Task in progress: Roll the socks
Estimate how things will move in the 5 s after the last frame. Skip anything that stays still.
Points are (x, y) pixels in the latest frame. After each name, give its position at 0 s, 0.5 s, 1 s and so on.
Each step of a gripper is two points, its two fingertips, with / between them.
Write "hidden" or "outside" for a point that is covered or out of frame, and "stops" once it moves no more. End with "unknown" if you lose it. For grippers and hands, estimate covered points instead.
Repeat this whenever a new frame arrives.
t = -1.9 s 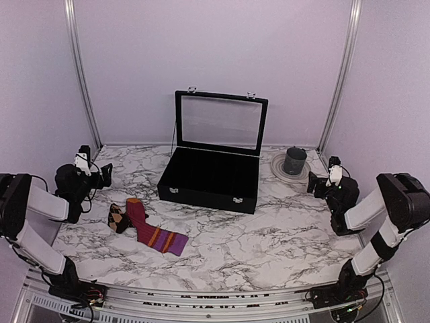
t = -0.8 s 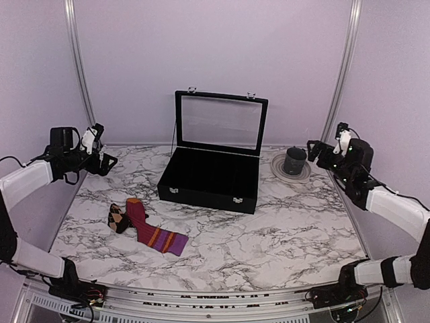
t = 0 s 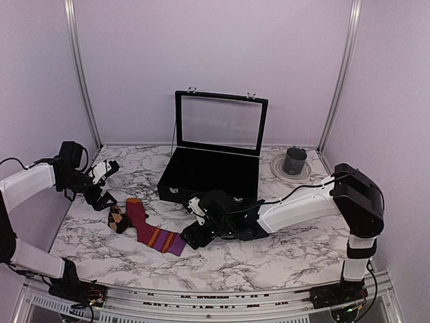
red and purple striped sock: (152, 232) (151, 233) (172, 233) (184, 236) (189, 237) (189, 237) (189, 237) (189, 239) (189, 241) (189, 243) (191, 247)
robot's left gripper: (105, 184)/(116, 202) (112, 196)/(121, 217) (107, 198)/(116, 219) (111, 175)/(122, 196) (115, 183)/(125, 203) (116, 182)/(127, 201) (131, 190)/(141, 208) (154, 194)/(164, 211) (164, 195)/(174, 207) (169, 205)/(177, 214) (176, 216)/(176, 216)
robot's right gripper: (182, 237)/(197, 225) (176, 242)/(182, 238) (207, 238)/(207, 238) (220, 221)/(233, 216) (223, 213)/(229, 212) (221, 201)/(227, 200) (211, 243)/(222, 235) (208, 263)/(218, 257) (207, 268)/(216, 261) (209, 260)/(216, 255) (218, 267)/(230, 259)

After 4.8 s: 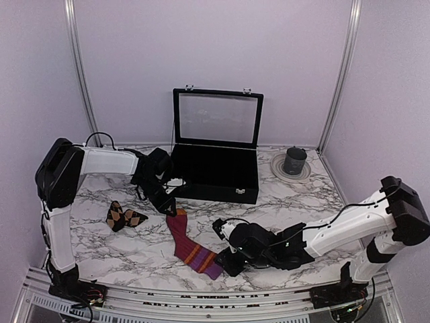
red and purple striped sock: (191, 248) (191, 246) (187, 246) (191, 213) (187, 216) (184, 219) (183, 223) (182, 225) (182, 225) (183, 228) (187, 232)
robot's left gripper: (174, 214)/(175, 215) (178, 208)/(178, 208) (178, 207)/(179, 207) (184, 179)/(185, 179) (187, 180)/(187, 181) (187, 184)/(187, 184) (181, 181)/(186, 187) (169, 187)/(178, 205) (160, 207)/(165, 226) (166, 238)/(161, 262) (184, 253)/(178, 272)
robot's right gripper: (215, 261)/(222, 255) (217, 272)/(229, 265) (213, 267)/(213, 267) (199, 248)/(199, 248) (168, 281)/(173, 274) (180, 263)/(193, 252) (188, 260)/(197, 254) (188, 268)/(193, 264) (180, 238)/(185, 234) (188, 253)/(191, 252) (193, 257)/(195, 256)

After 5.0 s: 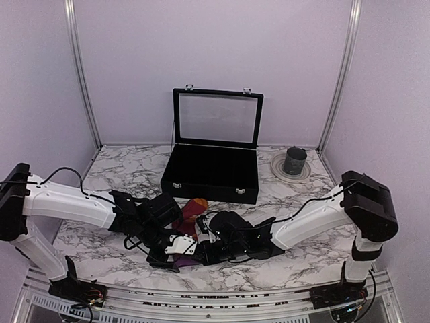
red and purple striped sock: (187, 232) (189, 232) (198, 233) (208, 235) (211, 237) stops
robot's left gripper: (184, 253)/(178, 272) (182, 259)/(178, 274) (188, 261)/(185, 272) (200, 268)/(200, 270) (197, 276)/(197, 277) (197, 272)/(197, 272) (196, 271)/(196, 272) (197, 260)/(191, 280) (200, 258)/(195, 276) (203, 261)/(201, 272) (204, 258)/(201, 275)
robot's right gripper: (193, 257)/(195, 256) (184, 231)/(187, 231) (201, 237)/(203, 237) (223, 245)/(228, 245) (226, 287)/(236, 271) (214, 283)/(218, 268) (207, 279)/(209, 271) (211, 275)/(211, 275) (217, 274)/(217, 273) stops

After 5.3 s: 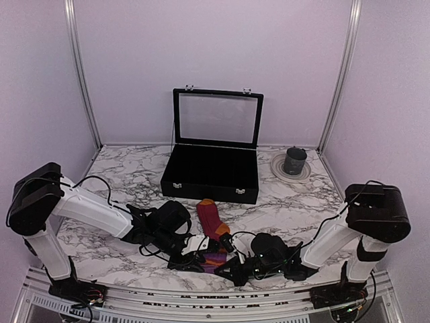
robot's left gripper: (205, 262)/(203, 271) (208, 263)/(208, 263) (206, 263)/(206, 263) (207, 263)/(207, 264) (206, 264)/(206, 265) (205, 259)/(204, 269) (199, 251)/(193, 272) (207, 262)/(201, 278) (210, 259)/(206, 271) (208, 266)/(206, 269) (206, 262)/(206, 262)
robot's right gripper: (216, 271)/(216, 271) (220, 272)/(224, 268) (228, 270)/(232, 259) (212, 275)/(214, 265) (214, 271)/(216, 264) (218, 269)/(218, 269) (222, 267)/(222, 267) (217, 269)/(217, 269) (219, 270)/(219, 270) (219, 270)/(220, 270) (227, 260)/(231, 256)

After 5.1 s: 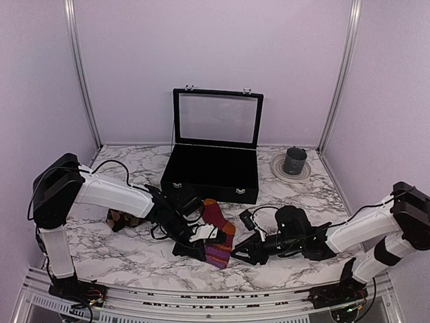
red and purple striped sock: (218, 234) (217, 234) (217, 235) (217, 235) (215, 235) (213, 235) (210, 236) stops
robot's left gripper: (205, 259)/(205, 260) (203, 263)/(202, 264) (202, 263)/(202, 263) (201, 263)/(201, 263) (201, 261)/(201, 265) (199, 249)/(196, 265) (208, 254)/(204, 267) (200, 262)/(198, 269) (202, 264)/(202, 265) (201, 261)/(201, 262) (199, 261)/(199, 261)
robot's right gripper: (231, 255)/(235, 250) (231, 247)/(246, 227) (226, 265)/(234, 249) (212, 272)/(217, 259) (213, 267)/(213, 266) (218, 261)/(218, 261) (211, 265)/(211, 265) (212, 265)/(212, 265) (216, 261)/(221, 260) (226, 235)/(244, 223) (253, 218)/(272, 209)

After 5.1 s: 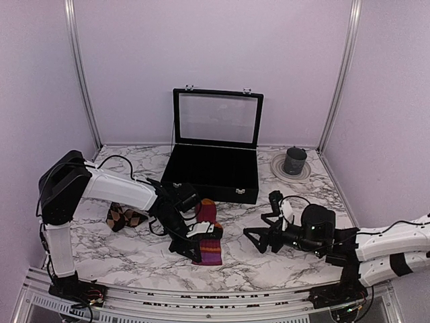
robot's left gripper: (199, 260)/(199, 260) (199, 260)/(199, 260) (199, 260)/(199, 260) (191, 250)/(189, 264) (194, 241)/(192, 257) (199, 256)/(193, 273) (203, 251)/(199, 263) (203, 254)/(199, 264) (203, 253)/(199, 265) (206, 252)/(202, 264) (204, 260)/(204, 262)
robot's right gripper: (244, 232)/(260, 218) (213, 263)/(219, 248) (209, 266)/(210, 261) (210, 265)/(210, 265) (204, 270)/(204, 270) (207, 258)/(207, 258) (210, 259)/(210, 259) (211, 260)/(211, 260) (212, 260)/(212, 260) (212, 260)/(212, 260) (224, 255)/(229, 254)

